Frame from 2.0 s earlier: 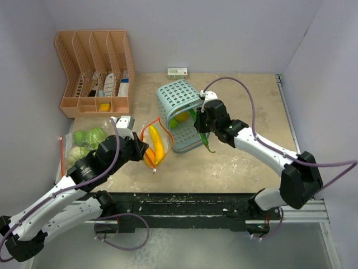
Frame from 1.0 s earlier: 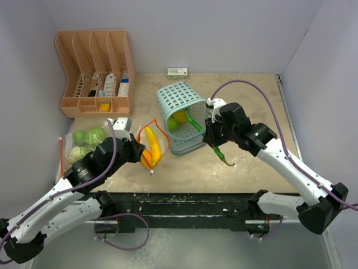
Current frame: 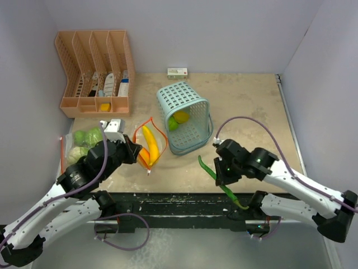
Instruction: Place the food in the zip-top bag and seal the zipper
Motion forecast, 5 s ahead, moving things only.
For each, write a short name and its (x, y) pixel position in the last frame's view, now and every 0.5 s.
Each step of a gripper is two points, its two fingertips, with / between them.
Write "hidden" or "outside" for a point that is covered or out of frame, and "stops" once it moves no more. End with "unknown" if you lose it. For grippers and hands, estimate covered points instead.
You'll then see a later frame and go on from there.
long green chili pepper: (221, 184) (180, 162) (168, 163) (166, 162) (164, 160) (164, 159) (164, 160) (162, 159) (157, 157) (156, 139) (161, 122)
clear zip-top bag with orange zipper: (149, 146) (149, 149) (153, 147) (155, 149) (158, 152) (159, 154) (159, 154) (159, 153) (158, 150) (154, 134) (154, 121)
yellow banana: (151, 145) (150, 147) (155, 148) (156, 149) (160, 153) (162, 154) (162, 154) (162, 153) (161, 150) (165, 137) (170, 127)
orange mango: (143, 157) (143, 161) (149, 163) (150, 163) (152, 163) (153, 164) (152, 164) (152, 163) (152, 161) (149, 140) (150, 126)
robot's left gripper: (141, 146)/(141, 146) (141, 149)/(141, 149) (148, 147)/(148, 147) (148, 147)/(148, 147) (155, 149)/(155, 149) (154, 151)/(154, 151) (154, 151)/(154, 151) (154, 151)/(154, 151) (158, 151)/(158, 151) (164, 148)/(164, 148) (167, 149)/(167, 149)
robot's right gripper: (217, 183)/(220, 182) (178, 162)/(180, 161) (165, 165)/(167, 164) (162, 163)/(165, 162) (154, 159)/(164, 155) (164, 155)/(176, 149) (174, 174)/(184, 168) (172, 172)/(175, 170) (165, 166)/(166, 165) (160, 157)/(161, 156) (160, 147)/(162, 147)

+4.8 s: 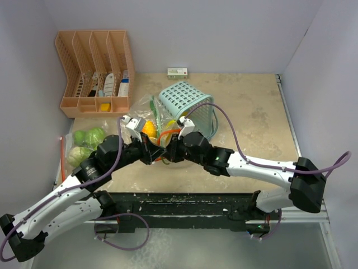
teal plastic basket: (186, 116) (185, 116) (185, 116) (185, 116) (185, 116) (185, 116) (186, 116) (184, 113) (179, 107) (176, 105) (183, 114)
long green chili pepper: (158, 126) (168, 115) (164, 173) (161, 171) (153, 171) (153, 170) (155, 168) (158, 166) (156, 167) (152, 169) (150, 170)
clear zip-top bag with orange zipper: (153, 124) (155, 114) (156, 167) (155, 167) (150, 176) (149, 176) (150, 174) (152, 171) (151, 171) (145, 175) (144, 176)
yellow banana: (168, 130) (174, 122) (163, 164) (161, 169) (149, 178) (150, 178) (153, 178) (155, 176) (155, 176) (150, 180) (148, 182)
orange mango: (149, 131) (153, 118) (146, 177) (145, 178) (145, 190) (145, 189) (144, 185) (144, 180) (143, 180) (137, 185) (136, 187)
round green fruit: hidden hidden hidden hidden (178, 125) hidden hidden hidden hidden (184, 128) (193, 130)
yellow star fruit: (184, 117) hidden (183, 117) (183, 117) (183, 117) hidden hidden hidden (181, 112) (180, 113) (190, 121)
robot's left gripper: (166, 149)/(166, 149) (167, 148)/(167, 148) (163, 157)/(163, 157) (161, 155)/(161, 155) (156, 157)/(156, 157) (155, 158)/(155, 158) (156, 160)/(156, 160) (156, 161)/(156, 161) (154, 162)/(154, 162) (148, 164)/(148, 164) (148, 165)/(148, 165)
robot's right gripper: (161, 152)/(163, 151) (159, 140)/(160, 140) (167, 120)/(167, 120) (171, 125)/(178, 125) (190, 125)/(206, 128) (183, 121)/(198, 127) (176, 120)/(190, 127) (173, 109)/(185, 117) (183, 114)/(183, 114) (182, 112)/(188, 115) (194, 108)/(204, 112)

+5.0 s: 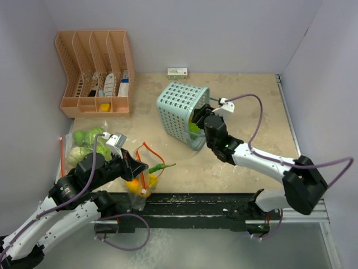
round green fruit: (194, 130) (195, 135) (196, 135) (196, 134) (196, 134) (193, 133) (193, 132) (192, 132) (186, 130) (190, 129) (194, 128)
yellow star fruit: (191, 122) (192, 126) (192, 126) (192, 126) (192, 126) (189, 124) (189, 124) (189, 124) (183, 121) (187, 120) (189, 118)
robot's left gripper: (148, 165)/(148, 165) (147, 165)/(147, 165) (147, 165)/(147, 165) (147, 165)/(147, 165) (146, 164)/(146, 164) (144, 165)/(144, 165) (144, 166)/(144, 166) (144, 166)/(144, 166) (143, 166)/(143, 166) (142, 166)/(142, 166) (140, 167)/(140, 167)
robot's right gripper: (196, 109)/(206, 113) (200, 116)/(211, 119) (222, 121)/(233, 128) (226, 134)/(236, 141) (218, 135)/(227, 141) (219, 119)/(226, 123) (212, 128)/(219, 135) (204, 125)/(210, 130) (207, 112)/(212, 115) (197, 94)/(202, 97) (180, 87)/(186, 89)

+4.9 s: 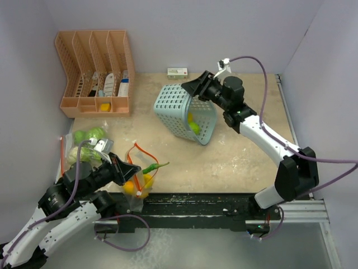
teal plastic basket: (185, 113) (195, 116) (205, 119) (211, 121) stops
long green chili pepper: (145, 171) (142, 171) (140, 171) (138, 170) (137, 170) stops
clear zip-top bag with orange zipper: (139, 177) (137, 177) (134, 177) (132, 177) stops
yellow banana: (145, 183) (143, 183) (140, 183) (139, 183) (138, 183) stops
orange mango: (132, 188) (129, 189) (127, 189) (124, 189) (124, 189) stops
round green fruit: (193, 128) (203, 125) (213, 121) (220, 118) (220, 121) hidden hidden hidden hidden hidden hidden
yellow star fruit: (189, 118) hidden hidden hidden (220, 130) stops
robot's left gripper: (140, 167)/(140, 167) (136, 166)/(136, 166) (133, 168)/(133, 168) (132, 167)/(132, 167) stops
robot's right gripper: (182, 85)/(189, 88) (154, 92)/(157, 92) (170, 120)/(173, 119) (169, 139)/(188, 131) (190, 119)/(211, 116) (207, 119)/(226, 118) (208, 119)/(226, 119) (217, 125)/(222, 125) (205, 117)/(210, 116) (209, 114)/(226, 118) (214, 113)/(226, 120)

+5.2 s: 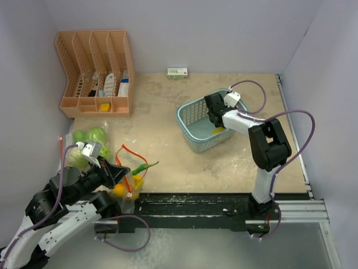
long green chili pepper: (135, 171) (135, 171) (143, 157) (163, 153) (162, 156) (156, 163) (154, 164) (153, 165) (152, 165) (152, 165) (150, 156)
clear zip-top bag with orange zipper: (129, 177) (129, 177) (137, 164) (159, 154) (158, 157) (153, 160) (149, 165) (148, 166) (149, 165) (151, 164) (151, 149)
yellow banana: (136, 183) (135, 183) (141, 170) (161, 163) (161, 166) (157, 169) (154, 173) (153, 174) (155, 174) (156, 175) (152, 162)
orange mango: (121, 190) (121, 190) (131, 178) (150, 166) (149, 170) (146, 174) (141, 178) (141, 179) (143, 179) (146, 179) (147, 170)
round green fruit: hidden hidden (209, 105) (200, 118) (182, 140) (167, 153) (159, 154) (154, 156) (152, 157) (149, 158) (144, 142)
robot's left gripper: (129, 168)/(129, 168) (129, 168)/(129, 168) (137, 153)/(137, 153) (162, 149)/(162, 149) (162, 153)/(162, 153) (156, 156)/(156, 156) (155, 158)/(155, 158) (155, 155)/(155, 155) (153, 157)/(153, 157) (148, 157)/(148, 157) (136, 149)/(136, 149)
robot's right gripper: (217, 112)/(225, 118) (214, 111)/(223, 116) (207, 102)/(217, 104) (197, 119)/(205, 115) (181, 142)/(186, 136) (166, 154)/(170, 148) (155, 156)/(162, 150) (153, 157)/(167, 147) (159, 153)/(170, 148) (165, 151)/(165, 151) (164, 127)/(164, 127)

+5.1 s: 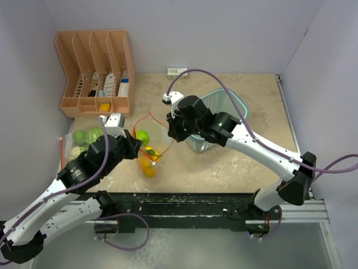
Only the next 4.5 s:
long green chili pepper: (149, 153) (152, 152) (153, 158) (154, 162) (153, 162) (151, 163) stops
clear zip-top bag with orange zipper: (152, 145) (153, 146) (153, 152) (153, 155) (153, 156) (152, 156) stops
yellow banana: (150, 158) (150, 161) (152, 166) stops
orange mango: (147, 167) (146, 167) (147, 171) (146, 174) stops
round green fruit: (142, 138) (141, 141) (142, 143) (144, 146) stops
yellow star fruit: hidden hidden (219, 131) (219, 131) (218, 132) (213, 133) (210, 133) (214, 132) (216, 129) (212, 124)
robot's left gripper: (141, 141)/(141, 141) (147, 136)/(147, 136) (153, 156)/(153, 156) (152, 153)/(152, 153) (151, 154)/(151, 154) (148, 156)/(148, 156) (145, 156)/(145, 156) stops
robot's right gripper: (169, 134)/(169, 134) (170, 133)/(174, 131) (190, 112)/(210, 107) (202, 124)/(221, 122) (208, 130)/(227, 128) (209, 136)/(220, 135) (205, 125)/(211, 125) (203, 128)/(218, 126) (207, 134)/(223, 132) (213, 130)/(216, 130)

